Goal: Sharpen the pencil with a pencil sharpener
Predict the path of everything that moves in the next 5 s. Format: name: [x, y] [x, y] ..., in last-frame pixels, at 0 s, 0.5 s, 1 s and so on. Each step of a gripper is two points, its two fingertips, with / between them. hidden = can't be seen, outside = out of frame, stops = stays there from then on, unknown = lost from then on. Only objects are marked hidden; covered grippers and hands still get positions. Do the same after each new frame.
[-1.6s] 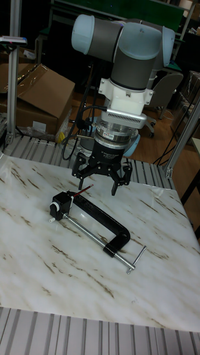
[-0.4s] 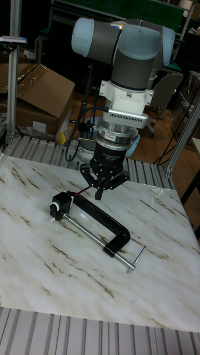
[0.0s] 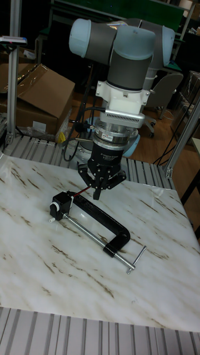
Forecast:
gripper: [95, 199]/[97, 199] [91, 199]/[94, 199] [88, 199]/[91, 199] [84, 198]/[87, 199] [79, 197]/[82, 198] [72, 200]/[75, 201] [61, 218]/[67, 219] [53, 222]/[59, 223] [46, 227]/[52, 228] [43, 230]/[49, 231] [42, 232]/[49, 234]

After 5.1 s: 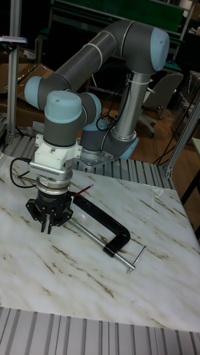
gripper: [42, 232]/[49, 234] [43, 231]/[49, 233] [43, 231]/[49, 232] [44, 231]/[48, 232] [43, 227]/[46, 227] [40, 225]/[42, 226] [32, 229]/[35, 230] [35, 229]/[39, 230] [38, 228]/[43, 231] [39, 226]/[46, 229] [40, 222]/[47, 225]

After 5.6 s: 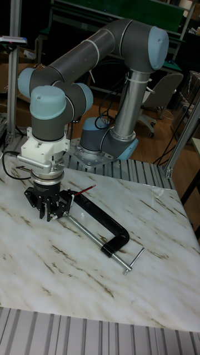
gripper: [42, 218]/[48, 221] [43, 220]/[49, 223] [45, 222]/[50, 224] [46, 223]/[50, 225] [47, 223]/[50, 225] [46, 224]/[52, 226] [46, 224]/[55, 226] [45, 224]/[54, 226] [44, 223]/[52, 226] [43, 223]/[50, 226] [43, 223]/[50, 226]

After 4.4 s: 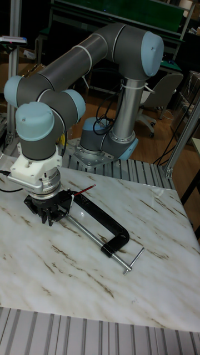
gripper: [43, 223]/[51, 226] [43, 223]/[50, 226] [43, 223]/[49, 226] [42, 223]/[48, 226] [40, 222]/[45, 226] [38, 222]/[44, 226] [38, 223]/[44, 227] [38, 224]/[44, 229] [38, 224]/[45, 229] [40, 222]/[46, 226] [41, 220]/[47, 224]

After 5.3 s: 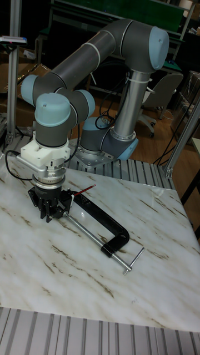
gripper: [42, 218]/[48, 222] [42, 217]/[47, 221] [41, 216]/[46, 220] [40, 214]/[44, 217] [38, 211]/[42, 214] [38, 208]/[42, 211] [37, 205]/[41, 208] [38, 205]/[42, 208] [38, 204]/[42, 207] stops

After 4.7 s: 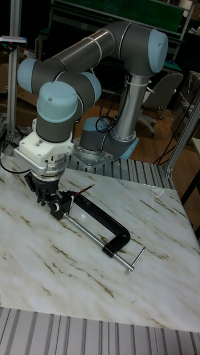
gripper: [39, 202]/[43, 206] [39, 203]/[43, 206] [38, 203]/[42, 206] [38, 204]/[42, 207] [38, 205]/[42, 208] [38, 206]/[42, 210] [39, 207]/[43, 210] [39, 207]/[44, 210] [40, 207]/[44, 210] [41, 208]/[45, 211] [41, 209]/[46, 212]

